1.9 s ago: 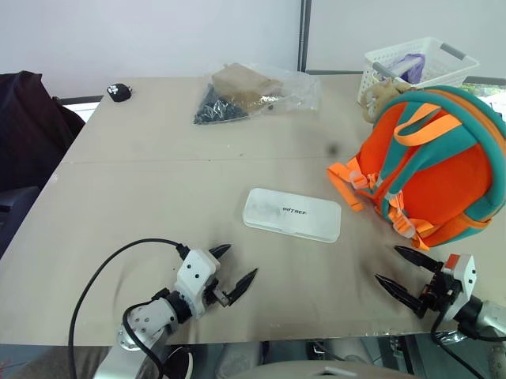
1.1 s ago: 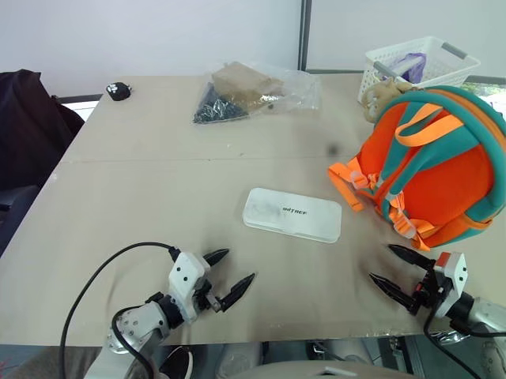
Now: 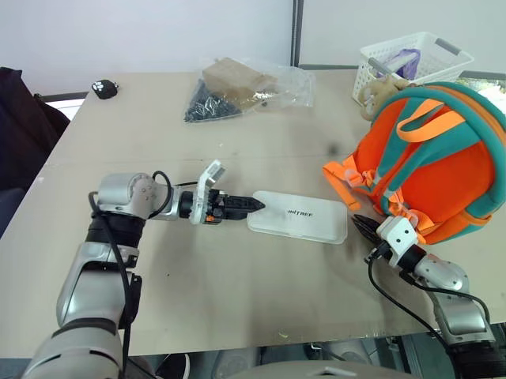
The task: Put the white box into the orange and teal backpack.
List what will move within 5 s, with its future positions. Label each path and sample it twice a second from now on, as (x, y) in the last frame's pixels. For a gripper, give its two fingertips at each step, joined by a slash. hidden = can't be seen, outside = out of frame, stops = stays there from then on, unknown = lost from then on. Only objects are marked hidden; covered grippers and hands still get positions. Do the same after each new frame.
white flat box: (297, 217) (291, 211) (295, 209) (271, 190) (266, 181) (266, 176) (252, 165) (251, 145) (271, 110) (251, 124) (234, 138)
orange and teal backpack: (430, 162) (434, 163) (439, 167) (441, 159) (441, 156) (440, 151) (417, 145) (379, 148) (377, 149) (371, 155) (371, 155)
tan plush keychain: (381, 98) (389, 98) (398, 99) (394, 98) (392, 96) (404, 91) (347, 103) (296, 122) (302, 119) (291, 153) (321, 164)
left gripper: (251, 208)/(266, 206) (260, 216)/(276, 209) (270, 215)/(281, 209) (251, 198)/(258, 192) (248, 192)/(254, 185) (250, 188)/(255, 182) (238, 176)/(243, 169) (240, 157)/(244, 150) (257, 126)/(261, 119) (231, 142)/(236, 136) (212, 157)/(216, 152)
right gripper: (351, 218)/(353, 214) (340, 215)/(342, 211) (342, 216)/(344, 212) (373, 201)/(409, 192) (403, 151)/(445, 149) (432, 109)/(447, 116) (384, 110)/(391, 118) (374, 133)/(381, 139) (369, 137)/(376, 143) (375, 146)/(380, 151) (374, 146)/(379, 150)

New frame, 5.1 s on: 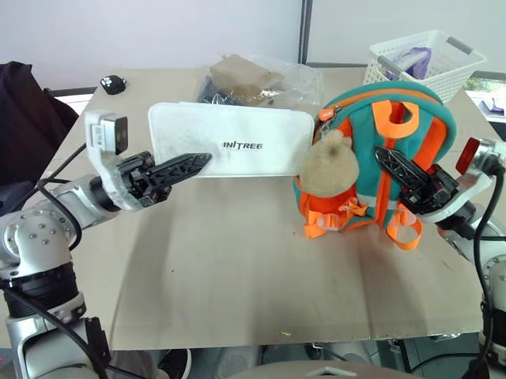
white flat box: (231, 141) (258, 122) (308, 133) hidden hidden hidden hidden hidden hidden hidden hidden
orange and teal backpack: (372, 155) (377, 150) (380, 151) (379, 151) (376, 152) (372, 151) (368, 156) (358, 164) (363, 152) stops
tan plush keychain: (329, 165) (305, 140) (311, 149) (310, 148) (298, 129) (284, 128) (278, 146) (267, 166) (262, 107) (264, 114) (262, 133)
left gripper: (209, 160)/(213, 155) (240, 143)/(246, 137) (296, 156)/(301, 154) (334, 152)/(340, 156) (265, 138)/(281, 151) (304, 133)/(312, 132) (296, 147)/(301, 146) (281, 163)/(286, 171) (284, 109)/(289, 106) (284, 117)/(290, 115) (280, 134)/(286, 135)
right gripper: (373, 145)/(379, 150) (372, 148)/(377, 152) (370, 146)/(376, 151) (361, 145)/(368, 150) (359, 148)/(365, 152) (354, 149)/(361, 154) (352, 154)/(358, 158) (351, 153)/(357, 156) (350, 144)/(356, 148) (324, 145)/(332, 150) (336, 116)/(343, 122)

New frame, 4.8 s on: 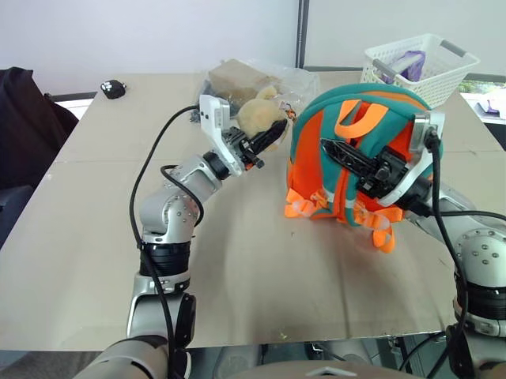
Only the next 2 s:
tan plush keychain: (262, 118) (263, 154) (273, 174) (287, 158) (281, 148)
left gripper: (282, 122)/(288, 119) (277, 153)/(283, 159) (259, 173)/(272, 185) (237, 178)/(261, 192) (243, 196)/(265, 213)
right gripper: (320, 140)/(327, 144) (361, 80)/(366, 89) (388, 51)/(393, 62) (370, 100)/(378, 106) (334, 220)/(360, 205)

